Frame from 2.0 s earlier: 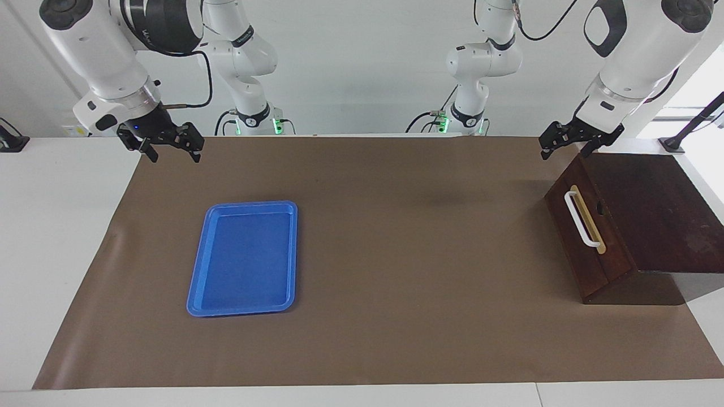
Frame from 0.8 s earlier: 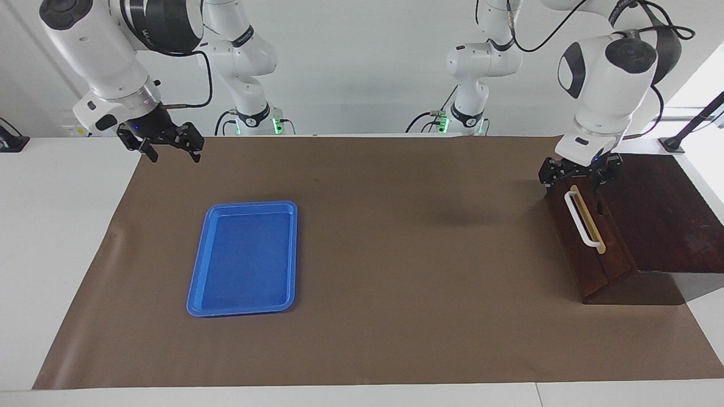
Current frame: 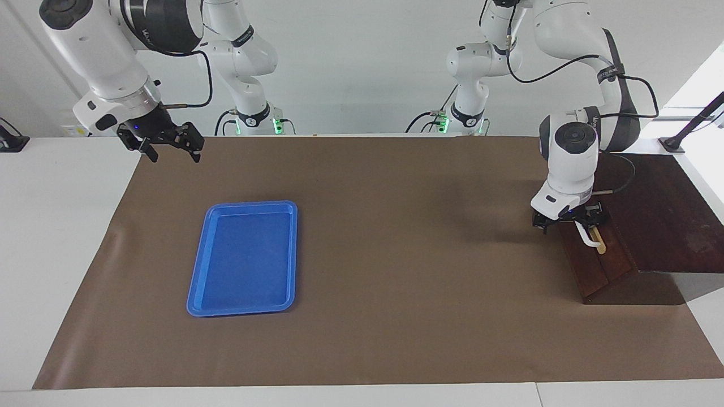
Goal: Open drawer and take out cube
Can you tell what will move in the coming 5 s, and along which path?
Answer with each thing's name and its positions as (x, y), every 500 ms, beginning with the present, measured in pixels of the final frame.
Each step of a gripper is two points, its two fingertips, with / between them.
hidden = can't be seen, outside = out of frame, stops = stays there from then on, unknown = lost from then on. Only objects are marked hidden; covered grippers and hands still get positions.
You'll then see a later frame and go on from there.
wooden drawer with white handle: (627, 224) (586, 224) (574, 224) stops
yellow cube: hidden (572, 211) (559, 211) (553, 211) (553, 211) (553, 211) (553, 211) (553, 211) (559, 209) (550, 199) (491, 188)
robot's left gripper: (547, 232)/(584, 230) (502, 237)/(537, 233) (487, 236)/(521, 231) (493, 224)/(528, 215) (562, 205)/(584, 185) (588, 213)/(581, 184) (577, 220)/(561, 193) (573, 224)/(555, 198) (570, 221)/(559, 206) (579, 202)/(567, 184) (476, 195)/(468, 179)
robot's right gripper: (157, 160)/(197, 160) (157, 160)/(197, 160) (157, 160)/(197, 160) (157, 160)/(197, 160) (157, 155)/(197, 155) (157, 156)/(198, 151) (168, 163)/(205, 146) (211, 176)/(236, 148) (268, 168)/(278, 137) (309, 170)/(306, 141) (336, 182)/(330, 156)

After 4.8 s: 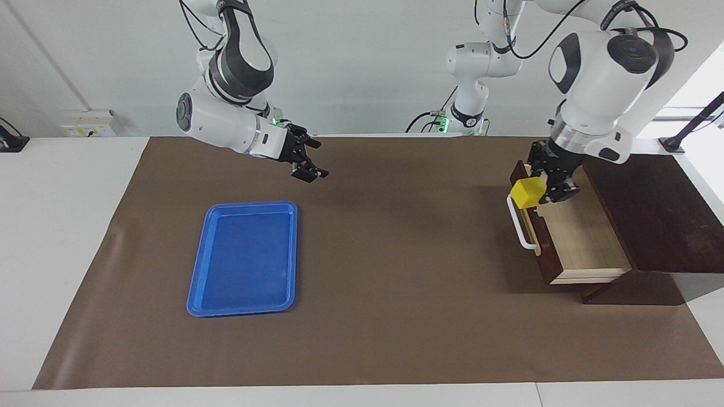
yellow cube: (528, 192) (454, 184) (406, 179) (399, 178) (396, 176) (395, 175) (395, 175) (396, 175) (396, 176) (340, 203) (285, 224)
robot's left gripper: (535, 201)/(524, 184) (447, 191)/(439, 175) (415, 188)/(408, 173) (410, 186)/(404, 171) (410, 185)/(403, 171) (409, 185)/(403, 170) (409, 185)/(403, 170) (412, 187)/(404, 167) (453, 192)/(440, 165) (488, 208)/(475, 182) (535, 222)/(520, 196)
robot's right gripper: (327, 174)/(321, 148) (352, 184)/(346, 158) (373, 187)/(369, 161) (390, 194)/(385, 169) (397, 193)/(391, 168) (400, 189)/(396, 174) (400, 189)/(396, 174) (400, 189)/(397, 173) (400, 190)/(396, 174) (354, 213)/(353, 196) (283, 239)/(288, 221)

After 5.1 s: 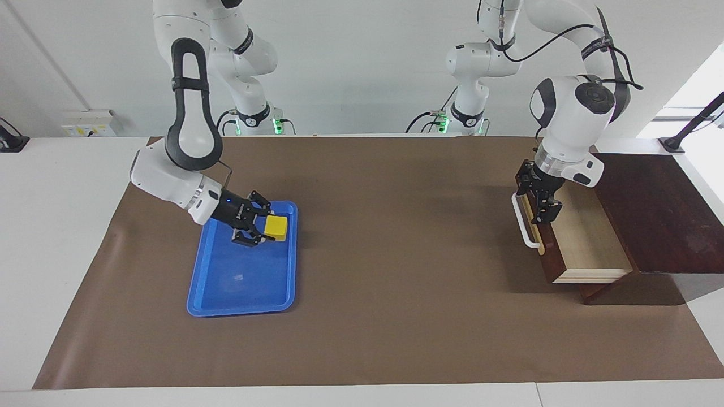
wooden drawer with white handle: (572, 224) (607, 224) (623, 224) stops
yellow cube: (276, 227) (260, 236) stops
robot's left gripper: (539, 222)/(525, 195) (578, 220)/(561, 194) (601, 217)/(584, 191) (595, 205)/(592, 178) (563, 181)/(585, 162) (539, 162)/(570, 153) (543, 163)/(577, 158) stops
robot's right gripper: (274, 242)/(279, 224) (261, 249)/(266, 232) (265, 248)/(269, 232) (268, 249)/(271, 233) (265, 252)/(269, 227) (266, 251)/(270, 225) (267, 249)/(272, 221) (255, 229)/(266, 197) (226, 225)/(246, 193) (198, 187)/(233, 163) (177, 157)/(217, 144)

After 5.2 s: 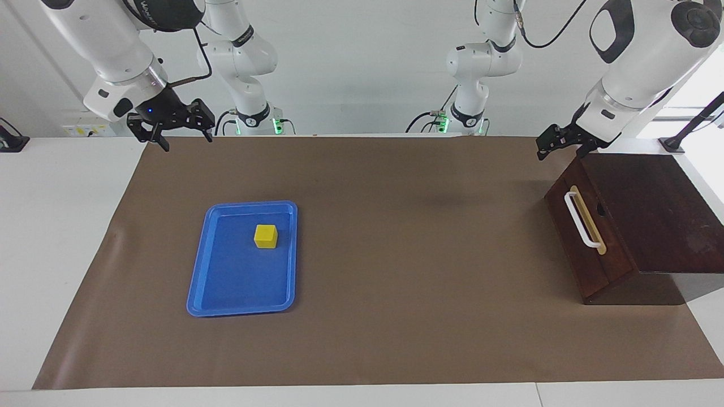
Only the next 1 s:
robot's right gripper: (170, 149)/(210, 140) (156, 148)/(199, 145) (154, 149)/(196, 146)

